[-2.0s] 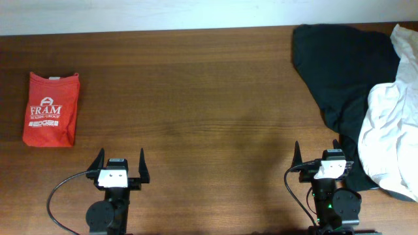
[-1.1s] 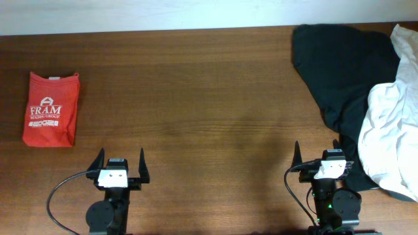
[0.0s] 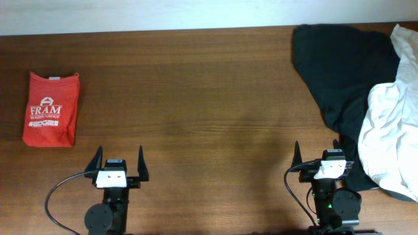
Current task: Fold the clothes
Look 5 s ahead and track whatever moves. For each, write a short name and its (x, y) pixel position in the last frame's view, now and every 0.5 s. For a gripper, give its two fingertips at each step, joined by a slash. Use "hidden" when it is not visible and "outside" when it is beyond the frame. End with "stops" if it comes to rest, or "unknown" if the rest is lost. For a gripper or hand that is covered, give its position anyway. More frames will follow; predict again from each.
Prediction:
white t-shirt with robot print: (394, 124) (394, 124) (394, 124) (394, 124) (394, 124) (395, 124) (395, 123) (365, 108) (290, 112) (270, 114) (265, 114)
robot's left gripper: (101, 148)/(138, 148) (106, 148)/(141, 148) (105, 129)/(141, 129) (116, 104)/(151, 106) (117, 102)/(151, 105) (117, 102)/(151, 105) (117, 102)/(151, 105) (117, 102)/(151, 105) (117, 102)/(151, 105) (131, 96)/(164, 101) (181, 108)/(206, 114)
robot's right gripper: (297, 142)/(333, 140) (298, 141)/(334, 140) (299, 129)/(335, 126) (294, 115)/(328, 112) (360, 101)/(388, 116) (365, 112)/(379, 121) (375, 112)/(375, 112) (300, 90)/(301, 90) (210, 90)/(210, 89) (221, 90)/(250, 84) (289, 102)/(322, 108)

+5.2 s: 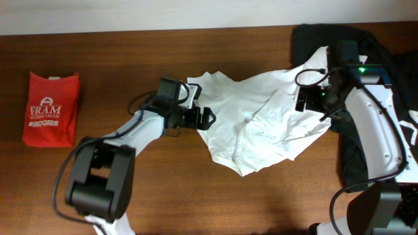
white t-shirt with robot print: (263, 114) (228, 99) (199, 87) (195, 85) (193, 85) (193, 85) (193, 85) (193, 85) (190, 89) (186, 100) (185, 101)
robot's left gripper: (191, 114)/(214, 117) (203, 107)/(203, 107) (111, 68)/(130, 58) (163, 68)/(190, 74) (165, 81)/(183, 89) (165, 77)/(183, 84) (176, 81)/(176, 81) (170, 86)/(170, 86) (157, 134)/(157, 134) (151, 161)/(151, 161) (152, 156)/(152, 156)
robot's right gripper: (301, 107)/(334, 115) (305, 109)/(338, 118) (305, 110)/(338, 119) (305, 110)/(338, 119) (305, 111)/(338, 120) (305, 111)/(338, 120) (305, 112)/(338, 121) (305, 111)/(338, 119) (305, 111)/(338, 120) (279, 91)/(309, 96) (248, 72)/(271, 74)

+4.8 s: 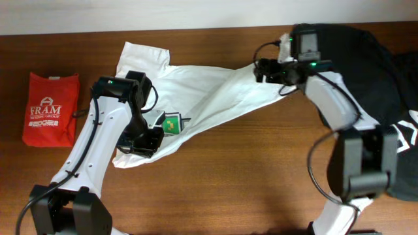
white t-shirt with robot print: (185, 101) (185, 101) (185, 101) (185, 101) (185, 101) (186, 101) (189, 89) (198, 82) (210, 95) (205, 77) (186, 26)
robot's left gripper: (152, 156)/(152, 156) (152, 155)/(152, 155) (152, 155)/(152, 155) (152, 155)/(152, 155) (152, 156)/(152, 156) (153, 154)/(153, 154) (130, 92)/(130, 92) (88, 48)/(88, 48) (61, 46)/(61, 46) outside outside
robot's right gripper: (253, 70)/(278, 72) (254, 73)/(277, 76) (256, 73)/(273, 77) (258, 70)/(271, 73) (259, 70)/(271, 73) (265, 73)/(265, 73) (314, 51)/(314, 51) (352, 53)/(352, 53) (363, 52)/(363, 52) outside outside

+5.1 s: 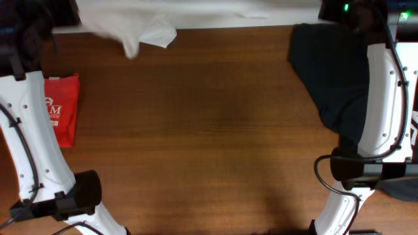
white t-shirt with robot print: (183, 16) (202, 69) (210, 97) (209, 104) (209, 106) (209, 106) (209, 106) (205, 110) (199, 117) (199, 122) (200, 122)
robot's left gripper: (76, 6)/(76, 6) (128, 92)/(128, 92) (139, 144)/(139, 144) (126, 137)/(126, 137) (129, 122)/(129, 122) (122, 114)/(134, 110) (121, 140)/(135, 134) (127, 155)/(127, 155) (113, 171)/(113, 171) (101, 159)/(110, 155) (98, 79)/(129, 74)
robot's right gripper: (326, 10)/(326, 10) (313, 100)/(313, 100) (317, 150)/(317, 150) (321, 141)/(321, 141) (305, 102)/(307, 103) (300, 101)/(303, 101) (300, 113)/(306, 114) (300, 120)/(303, 120) (300, 133)/(301, 133) (304, 137)/(308, 137) (299, 106)/(320, 109)

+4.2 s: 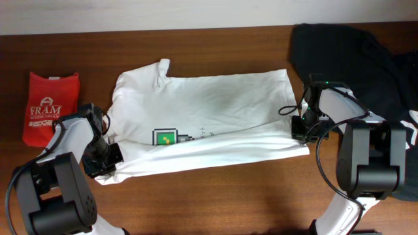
white t-shirt with robot print: (199, 121) (199, 122) (200, 122) (201, 123) (201, 123) (201, 123) (203, 125) (208, 132) (210, 141) (209, 146) (209, 148)
robot's left gripper: (111, 173)/(111, 173) (82, 117)/(111, 105) (108, 70)/(136, 66) (124, 73)/(139, 72) (134, 73)/(134, 73) (134, 75)/(134, 75) (135, 80)/(135, 80) (132, 90)/(132, 90) (133, 119)/(133, 119) (139, 155)/(139, 155) (128, 144)/(137, 142)
robot's right gripper: (302, 143)/(303, 143) (300, 106)/(321, 109) (299, 108)/(320, 112) (299, 110)/(320, 113) (293, 79)/(314, 82) (266, 70)/(284, 71) (284, 75)/(284, 75) (303, 92)/(303, 92) (306, 118)/(306, 118) (309, 138)/(312, 138) (304, 138)/(323, 140)

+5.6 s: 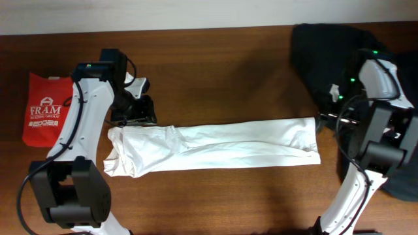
robot's left gripper: (142, 123)/(156, 121) (167, 132)/(180, 131) (164, 130)/(177, 129) (175, 133)/(175, 133) (199, 140)/(199, 140) (203, 159)/(203, 159) (198, 144)/(208, 146) (177, 149)/(177, 149) (169, 158)/(177, 158) (149, 121)/(163, 118) (123, 120)/(137, 115)
robot's right gripper: (316, 130)/(333, 136) (314, 128)/(330, 135) (314, 129)/(330, 135) (314, 129)/(330, 135) (314, 129)/(330, 135) (314, 129)/(330, 135) (314, 129)/(330, 135) (314, 129)/(330, 135) (313, 131)/(330, 138) (305, 141)/(322, 147) (296, 151)/(305, 154)

